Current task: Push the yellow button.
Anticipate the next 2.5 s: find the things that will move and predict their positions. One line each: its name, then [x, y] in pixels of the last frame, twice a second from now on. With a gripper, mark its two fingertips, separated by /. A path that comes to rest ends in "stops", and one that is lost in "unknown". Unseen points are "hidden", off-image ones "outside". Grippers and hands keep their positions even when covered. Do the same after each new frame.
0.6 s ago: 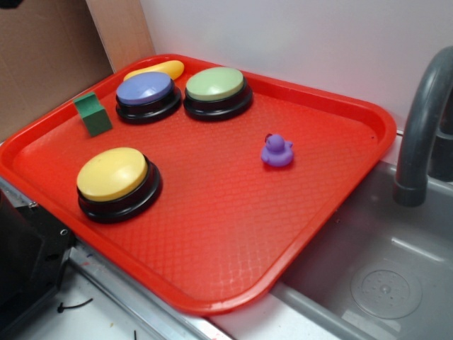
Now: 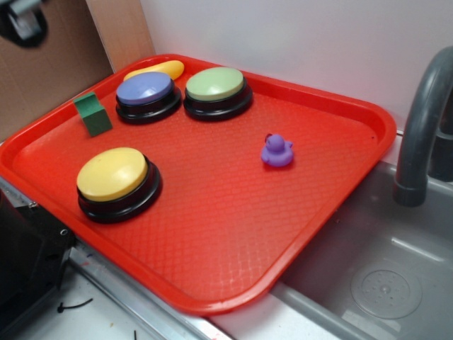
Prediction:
robot's right gripper: [9, 26]/[42, 40] [95, 124]/[121, 147] [121, 145]/[147, 172] [94, 116]/[121, 146] [83, 100]/[109, 127] [87, 78]/[114, 104]

